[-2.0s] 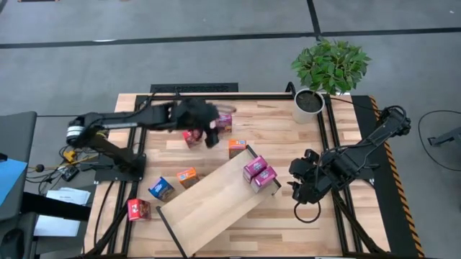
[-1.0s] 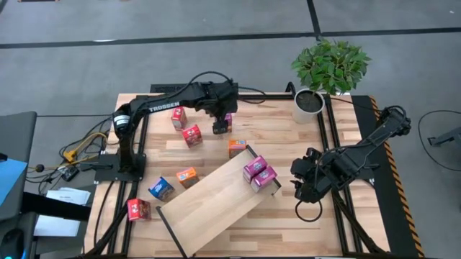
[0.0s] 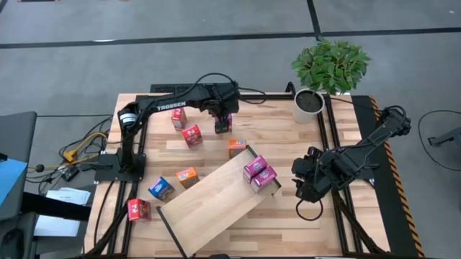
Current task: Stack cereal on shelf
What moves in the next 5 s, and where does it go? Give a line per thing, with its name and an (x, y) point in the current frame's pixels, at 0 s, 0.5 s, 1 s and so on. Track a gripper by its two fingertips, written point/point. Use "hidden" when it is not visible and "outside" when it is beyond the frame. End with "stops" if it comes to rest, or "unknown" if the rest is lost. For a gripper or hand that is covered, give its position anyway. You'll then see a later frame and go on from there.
purple cereal box: (224, 123) (224, 123) (224, 123) (224, 123) (221, 121) (218, 120) (226, 137) (234, 152) (240, 159) stops
robot's left gripper: (224, 109)/(226, 122) (223, 113)/(225, 124) (221, 114)/(223, 125) (222, 115)/(223, 123) (218, 116)/(220, 121) (211, 110)/(214, 115) (220, 131)/(223, 136) (226, 146)/(230, 151) (233, 151)/(237, 157) (236, 150)/(241, 156) (241, 149)/(248, 159)

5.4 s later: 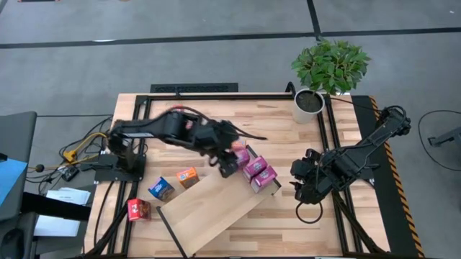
robot's left gripper: (231, 147)/(236, 157) (211, 158)/(211, 158) (225, 163)/(225, 163) (235, 165)/(235, 165) (230, 162)/(230, 162) (235, 160)/(235, 160) (233, 158)/(233, 158) (185, 142)/(191, 154) (179, 158)/(187, 172) (182, 163)/(188, 178) (185, 169)/(190, 180)

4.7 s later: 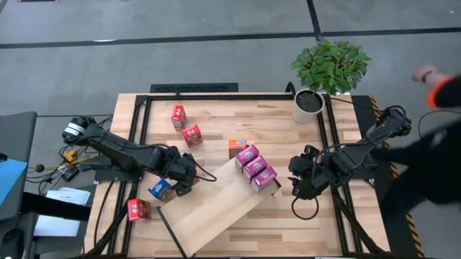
orange cereal box: (189, 178) (189, 178) (189, 173) (199, 166) (219, 174) (228, 191) (230, 195) (225, 188) (229, 192) (232, 196) (230, 197)
robot's left gripper: (184, 165)/(189, 180) (186, 171)/(189, 179) (181, 165)/(184, 170) (187, 153)/(191, 158) (220, 176)/(222, 181) (217, 181)/(220, 186) (223, 183)/(224, 189) (219, 184)/(222, 189) (222, 188)/(225, 193) (226, 191)/(230, 198) (227, 188)/(233, 200)

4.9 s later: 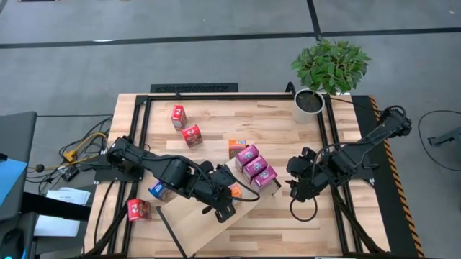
orange cereal box: (230, 196) (230, 197) (230, 197) (230, 197) (236, 196) (237, 195) (239, 195) stops
robot's left gripper: (226, 188)/(232, 199) (211, 183)/(214, 193) (208, 191)/(208, 191) (217, 201)/(217, 201) (224, 204)/(224, 204) (222, 200)/(222, 200) (229, 197)/(229, 197) (207, 179)/(207, 180) (188, 129)/(196, 140) (212, 130)/(214, 143) (227, 131)/(227, 143)
robot's right gripper: (285, 182)/(289, 169) (285, 182)/(289, 169) (285, 182)/(289, 169) (284, 183)/(288, 169) (284, 183)/(288, 170) (284, 183)/(288, 169) (284, 183)/(288, 169) (285, 183)/(288, 169) (285, 183)/(288, 169) (279, 170)/(285, 159) (276, 162)/(284, 151)

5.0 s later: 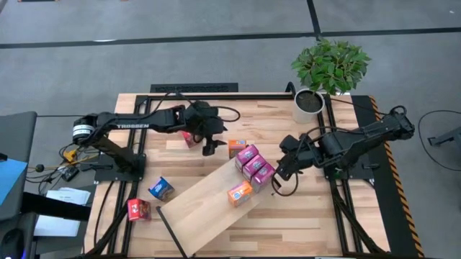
orange and pink cereal box: (237, 149) (237, 149) (237, 149) (237, 147) (228, 136) (200, 134) (196, 145) (209, 161) (217, 173) (221, 177) (220, 179)
robot's left gripper: (227, 131)/(227, 143) (232, 136)/(232, 148) (233, 140)/(232, 151) (232, 139)/(232, 146) (225, 130)/(226, 138) (190, 123)/(192, 130) (181, 137)/(179, 144) (201, 155)/(203, 162) (208, 168)/(211, 176) (213, 173)/(216, 181) (215, 172)/(219, 182)

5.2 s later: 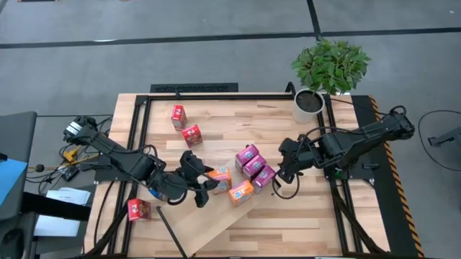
orange and pink cereal box: (219, 181) (220, 185) (220, 185) (221, 185) (228, 184) (234, 182) stops
robot's left gripper: (215, 170)/(220, 181) (208, 170)/(210, 181) (197, 178)/(197, 178) (207, 184)/(207, 184) (216, 184)/(216, 184) (225, 186)/(225, 186) (219, 191)/(219, 191) (185, 148)/(187, 154) (164, 153)/(172, 165) (158, 164)/(166, 175) (153, 173)/(162, 183)

